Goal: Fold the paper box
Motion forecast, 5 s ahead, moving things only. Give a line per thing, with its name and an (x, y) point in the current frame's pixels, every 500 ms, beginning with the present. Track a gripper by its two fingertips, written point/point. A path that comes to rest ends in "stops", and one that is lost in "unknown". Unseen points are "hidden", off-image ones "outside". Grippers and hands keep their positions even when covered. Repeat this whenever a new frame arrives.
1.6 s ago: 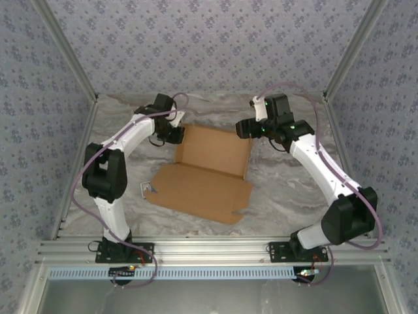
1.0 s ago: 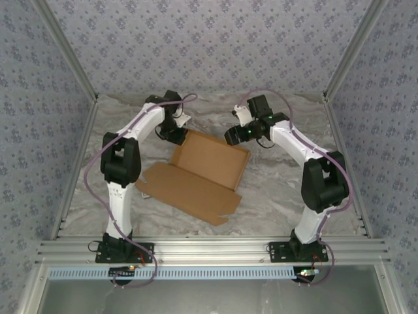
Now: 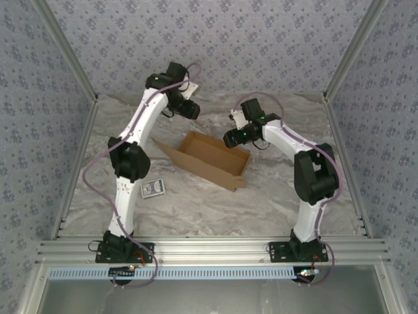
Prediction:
brown cardboard box: (208, 161) (217, 154) (227, 146) (231, 139) (212, 134) (197, 129) (196, 129) (193, 132) (193, 132) (192, 132) (196, 134)
robot's left gripper: (183, 112)/(194, 116) (156, 107)/(171, 110) (143, 125)/(160, 125) (150, 142)/(165, 141) (144, 153)/(160, 150) (145, 149)/(161, 146) (144, 151)/(160, 147) (140, 152)/(156, 147) (134, 137)/(150, 132) (144, 123)/(156, 123) (155, 122)/(160, 122)
robot's right gripper: (227, 142)/(241, 137) (219, 142)/(230, 137) (250, 142)/(259, 142) (247, 153)/(259, 156) (212, 160)/(225, 161) (235, 123)/(249, 124) (231, 139)/(243, 139) (228, 151)/(240, 150) (229, 110)/(242, 107) (222, 105)/(230, 100) (227, 109)/(229, 108)

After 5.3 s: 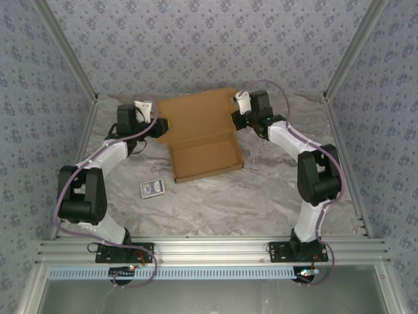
brown cardboard box: (201, 136) (210, 137) (212, 135) (211, 135) (211, 128) (213, 131) (214, 137) (215, 142) (214, 150) (215, 158) (216, 158)
robot's left gripper: (160, 122)/(168, 123) (167, 121)/(174, 122) (171, 122)/(174, 122) (175, 121)/(177, 120) (177, 115)/(177, 115) (179, 122)/(179, 122) (180, 129)/(180, 129) (180, 136)/(180, 136) (178, 144)/(178, 144) (179, 152)/(179, 152) (181, 153)/(181, 153)
robot's right gripper: (234, 115)/(235, 115) (246, 120)/(247, 119) (247, 120)/(248, 119) (244, 121)/(245, 121) (245, 113)/(246, 114) (245, 118)/(246, 118) (246, 122)/(247, 122) (246, 129)/(247, 129) (246, 139)/(247, 139) (247, 148)/(249, 148) (250, 153)/(253, 153)

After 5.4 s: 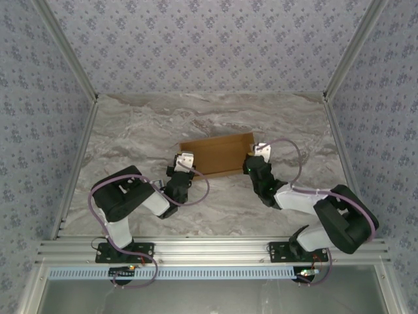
robot's left gripper: (181, 153)/(181, 153) (181, 153)/(181, 153) (181, 153)/(181, 153) (182, 154)/(183, 154) (178, 157)/(188, 158) (165, 170)/(179, 173) (158, 157)/(174, 158) (171, 156)/(186, 159) (176, 162)/(191, 165) (176, 159)/(191, 162) (198, 172)/(210, 187)
robot's right gripper: (251, 154)/(256, 154) (256, 144)/(270, 144) (246, 117)/(262, 116) (240, 130)/(256, 128) (240, 137)/(254, 135) (239, 137)/(254, 135) (238, 145)/(253, 142) (240, 158)/(254, 154) (239, 162)/(253, 158) (239, 159)/(252, 154) (247, 159)/(262, 156)

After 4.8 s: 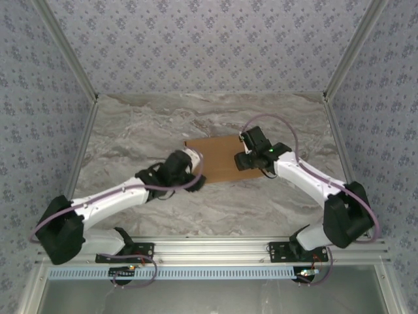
brown cardboard box: (219, 159) (221, 158) (220, 152) (214, 145) (210, 141) stops
deck of playing cards: hidden hidden hidden hidden (153, 188) (153, 188) (153, 188) (153, 188) (160, 192) (176, 192) (214, 167)
robot's left gripper: (187, 167)/(202, 176) (206, 172)/(212, 189) (207, 170)/(209, 174) (203, 155)/(203, 155) (195, 134)/(195, 134) stops
robot's right gripper: (241, 161)/(255, 156) (251, 160)/(266, 158) (252, 162)/(266, 161) (249, 162)/(263, 159) (209, 184)/(219, 174) (169, 201)/(173, 184) (158, 200)/(160, 178) (157, 196)/(158, 176) (155, 197)/(155, 183) (177, 205)/(180, 192) (212, 176)/(222, 167)

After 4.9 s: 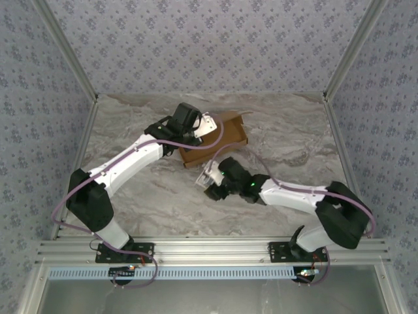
deck of playing cards: (208, 179) (218, 150) (215, 139) hidden hidden (210, 146) stops
robot's right gripper: (207, 189)/(215, 178) (214, 153)/(227, 148) (213, 144)/(226, 141) (211, 141)/(224, 139) (211, 137)/(224, 138) (208, 137)/(224, 139) (207, 139)/(222, 141) (211, 146)/(222, 147) (212, 147)/(220, 148) (212, 150)/(219, 150) (214, 150)/(221, 151)

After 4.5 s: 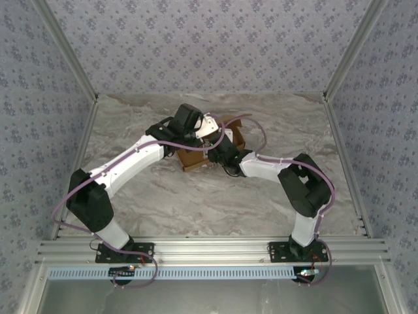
robot's left gripper: (197, 133)/(197, 133) (197, 133)/(197, 133) (198, 135)/(198, 135) (203, 149)/(203, 149) (206, 155)/(210, 163) (177, 129)/(188, 135) (171, 128)/(183, 130) (176, 132)/(188, 135) (174, 142)/(186, 145) (174, 132)/(187, 134) (190, 134)/(197, 134)
robot's right gripper: (212, 150)/(219, 150) (214, 150)/(221, 150) (244, 149)/(252, 150) (267, 136)/(277, 138) (248, 130)/(258, 131) (212, 135)/(221, 134) (212, 141)/(220, 141) (213, 142)/(221, 142) (217, 143)/(226, 141) (232, 155)/(244, 157) (224, 155)/(231, 159)

